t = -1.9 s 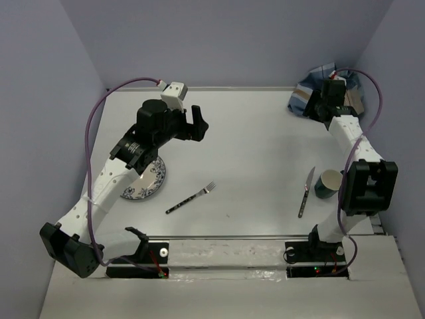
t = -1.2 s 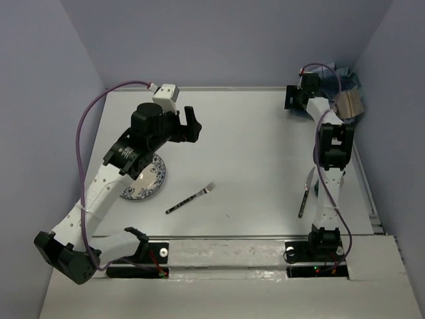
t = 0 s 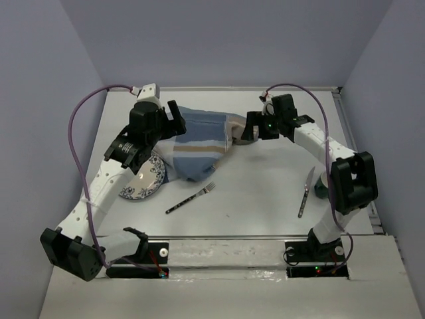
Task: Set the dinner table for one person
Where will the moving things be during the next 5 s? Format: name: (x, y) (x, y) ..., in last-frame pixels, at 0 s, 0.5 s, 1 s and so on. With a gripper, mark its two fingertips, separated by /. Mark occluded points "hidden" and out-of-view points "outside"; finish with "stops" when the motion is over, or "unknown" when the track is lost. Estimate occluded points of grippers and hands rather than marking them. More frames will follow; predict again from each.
blue and beige striped cloth: (196, 142) (193, 142) (193, 141) (213, 133) (228, 128) (236, 125) (236, 125) (236, 124) (234, 123) (231, 122) (227, 124)
robot's left gripper: (162, 125)/(184, 121) (164, 153)/(182, 148) (164, 159)/(181, 154) (167, 162)/(184, 158) (178, 166)/(190, 163) (184, 161)/(196, 157) (185, 160)/(194, 156) (187, 158)/(187, 158) (186, 144)/(186, 144) (187, 140)/(187, 140) (185, 120)/(185, 120)
robot's right gripper: (241, 137)/(257, 136) (246, 149)/(261, 151) (240, 134)/(253, 138) (264, 107)/(264, 107) (272, 100)/(286, 104) (259, 137)/(266, 139) (261, 152)/(269, 154) (260, 157)/(273, 161) (261, 146)/(268, 149) (265, 137)/(265, 137) (272, 124)/(277, 125)

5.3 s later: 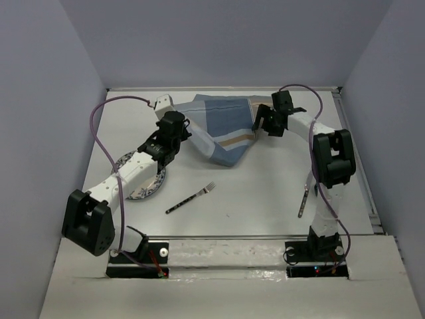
blue and beige striped cloth: (224, 125) (231, 123) (234, 129) (224, 140) (224, 140) (236, 139) stops
robot's left gripper: (183, 127)/(183, 127) (177, 128)/(177, 128) (171, 131)/(171, 131) (173, 134)/(173, 134) (174, 132)/(174, 132) (174, 128)/(174, 128) (171, 128)/(171, 128) (171, 133)/(171, 133) (171, 133)/(171, 133) (170, 138)/(170, 138) (171, 140)/(171, 140)
robot's right gripper: (254, 129)/(269, 134) (265, 118)/(265, 118) (264, 108)/(282, 112) (269, 157)/(278, 160) (257, 150)/(266, 154) (282, 130)/(290, 131) (276, 167)/(294, 171) (275, 169)/(286, 174) (285, 157)/(287, 157) (280, 167)/(298, 174) (281, 165)/(283, 167)

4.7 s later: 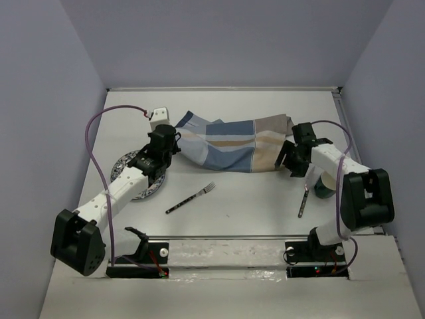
blue and beige striped cloth: (235, 143) (235, 141) (235, 146) (235, 148) (234, 148) (230, 135) (236, 94) (241, 75) (244, 63) (238, 91) (234, 119)
robot's left gripper: (170, 140)/(170, 140) (171, 140)/(171, 140) (168, 131)/(168, 131) (171, 139)/(171, 139) (172, 141)/(172, 141) (169, 123)/(169, 123) (133, 41)/(133, 41) (156, 48)/(156, 48) (160, 45)/(160, 45) (171, 154)/(171, 154) (169, 160)/(169, 160)
robot's right gripper: (277, 167)/(292, 175) (283, 158)/(283, 158) (282, 156)/(304, 160) (273, 173)/(286, 181) (276, 170)/(283, 175) (285, 154)/(285, 154) (351, 44)/(351, 44) (315, 51)/(315, 51) (323, 45)/(323, 45) (287, 154)/(287, 154) (287, 172)/(287, 172)

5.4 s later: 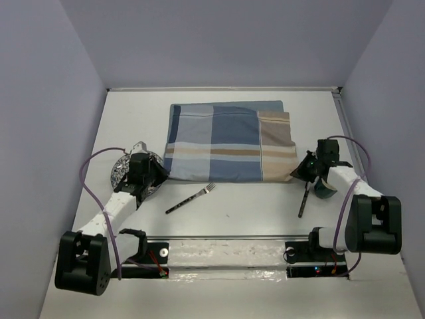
floral-rimmed plate: (138, 175) (138, 175) (138, 175) (138, 175) (134, 172) (128, 165) (134, 154) (162, 145) (190, 144) (208, 143) (223, 141)
robot's left gripper: (166, 172)/(168, 172) (158, 153)/(176, 143) (127, 178)/(140, 160) (131, 206)/(137, 187) (128, 188)/(128, 188) (116, 184)/(116, 184) (116, 170)/(116, 170) (145, 159)/(145, 159) (167, 156)/(167, 156) (155, 134)/(171, 127) (167, 145)/(185, 141)
robot's right gripper: (291, 174)/(291, 174) (280, 150)/(293, 159) (245, 156)/(257, 160) (244, 165)/(256, 167) (242, 162)/(253, 164) (241, 156)/(253, 157) (227, 152)/(241, 156) (203, 131)/(215, 135) (209, 137)/(209, 137) (239, 132)/(239, 132) (242, 138)/(243, 138)

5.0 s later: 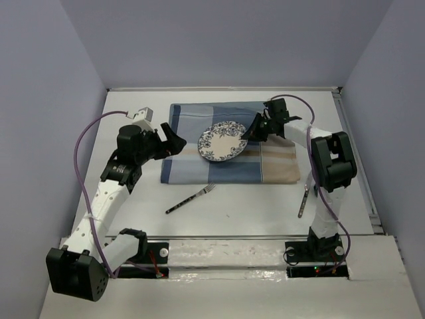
dark green mug: (329, 184) (329, 184) (329, 184) (316, 147) (302, 105) (281, 100) (277, 110) (276, 114) stops
robot's left gripper: (167, 145)/(185, 141) (169, 149)/(189, 148) (196, 158)/(215, 168) (196, 158)/(215, 170) (192, 155)/(212, 165) (189, 154)/(211, 162) (189, 152)/(210, 159) (189, 151)/(210, 158) (192, 158)/(213, 166) (193, 158)/(213, 167) (189, 156)/(210, 165)
robot's right gripper: (242, 138)/(243, 138) (252, 126)/(268, 133) (320, 150)/(336, 164) (323, 178)/(323, 178) (316, 100)/(316, 100) (271, 101)/(271, 101) (269, 112)/(270, 112) (265, 105)/(285, 105) (298, 180)/(310, 188) (300, 198)/(311, 206) (306, 200)/(306, 200)

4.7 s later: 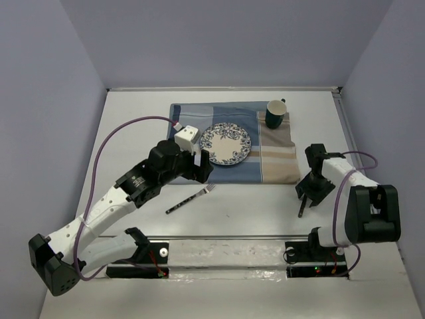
black-handled knife: (306, 192) (314, 191) (292, 167) (260, 142) stops
robot's left gripper: (192, 158)/(212, 167) (189, 156)/(210, 165) (174, 164)/(196, 165) (171, 186)/(192, 185) (170, 184)/(191, 185) (171, 187)/(190, 191) (177, 202)/(192, 206) (181, 205)/(192, 208) (179, 199)/(191, 202) (176, 202)/(190, 207) (187, 212)/(189, 212)
robot's right gripper: (302, 198)/(312, 206) (310, 198)/(311, 199) (289, 138)/(290, 138) (259, 148)/(260, 148) (256, 153)/(257, 153) (260, 152)/(265, 152) (253, 141)/(266, 143) (255, 140)/(267, 141) (254, 137)/(266, 139) (253, 139)/(264, 141) (255, 135)/(267, 136)

